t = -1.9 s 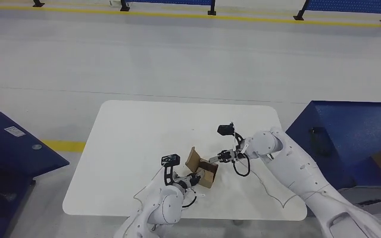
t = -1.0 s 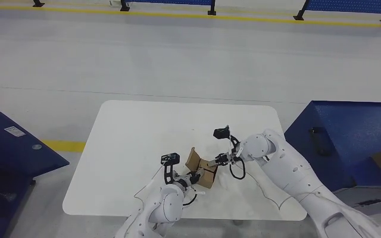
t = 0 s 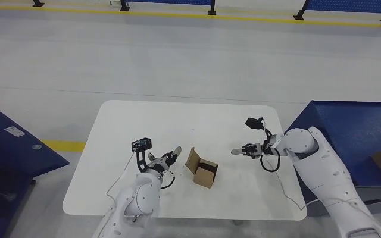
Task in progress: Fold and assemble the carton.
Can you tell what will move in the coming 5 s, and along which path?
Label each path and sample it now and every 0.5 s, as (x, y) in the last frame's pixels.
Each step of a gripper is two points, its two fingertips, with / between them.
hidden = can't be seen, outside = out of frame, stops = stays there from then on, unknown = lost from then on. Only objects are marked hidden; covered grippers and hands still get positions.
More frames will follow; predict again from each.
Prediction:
small brown cardboard box: (203, 170) (203, 170) (204, 170) (207, 171) (213, 174) (213, 174) stops
robot's left gripper: (154, 155)/(182, 146) (157, 158)/(184, 148) (166, 165)/(193, 157) (172, 167)/(199, 160) (179, 169)/(207, 165) (176, 169)/(204, 164) (182, 169)/(211, 167) (184, 170)/(213, 168) stops
robot's right gripper: (231, 151)/(251, 152) (233, 165)/(254, 164) (229, 167)/(249, 164) (226, 170)/(246, 166) (222, 170)/(243, 166) (232, 170)/(253, 167) (221, 174)/(243, 171) (224, 163)/(243, 164) (222, 164)/(240, 166) (221, 167)/(239, 167) (220, 167)/(239, 167)

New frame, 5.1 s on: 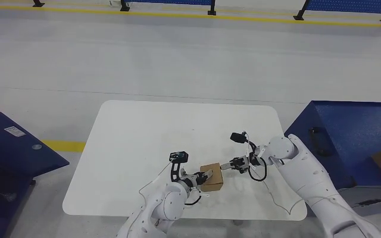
robot's right gripper: (220, 167)/(239, 167) (220, 167)/(239, 167) (219, 169)/(239, 168) (219, 173)/(236, 170) (221, 173)/(238, 170) (220, 177)/(237, 173) (220, 181)/(236, 176) (217, 181)/(234, 176) (220, 171)/(236, 170) (218, 174)/(236, 173) (218, 174)/(236, 173)

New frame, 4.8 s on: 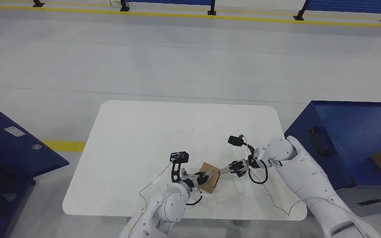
small brown cardboard box: (208, 177) (208, 177) (208, 176) (208, 176) (208, 176) (208, 176) (207, 175) (207, 174) (207, 173) (209, 172) (212, 169)
robot's left gripper: (186, 171)/(215, 169) (191, 165)/(218, 164) (191, 165)/(218, 164) (198, 162)/(233, 177) (195, 175)/(229, 192) (190, 170)/(222, 184) (189, 169)/(220, 183) (187, 168)/(218, 181) (191, 167)/(222, 181) (196, 167)/(217, 176) (200, 163)/(220, 168)
robot's right gripper: (219, 171)/(236, 170) (218, 171)/(236, 171) (224, 158)/(238, 162) (227, 144)/(238, 156) stops

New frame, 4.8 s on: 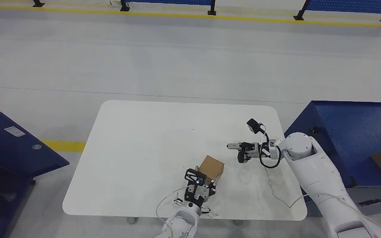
small brown cardboard box: (211, 170) (213, 166) (208, 167) (199, 166) stops
robot's left gripper: (198, 166)/(219, 174) (200, 165)/(212, 162) (198, 169)/(206, 160) (176, 165)/(186, 151) (182, 146)/(194, 147) (201, 147)/(201, 147) (209, 147)/(209, 147) (203, 155)/(204, 155) (203, 155)/(204, 155) (203, 154)/(204, 154) (203, 152)/(203, 152)
robot's right gripper: (227, 144)/(238, 156) (230, 141)/(239, 155) (235, 137)/(241, 152) stops

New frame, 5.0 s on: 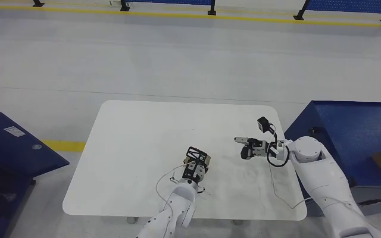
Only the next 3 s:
robot's left gripper: (203, 152)/(203, 152) (205, 150)/(205, 150) (205, 149)/(205, 149) (206, 149)/(206, 150) (204, 152)/(204, 152) (193, 138)/(193, 138) (174, 135)/(204, 145)

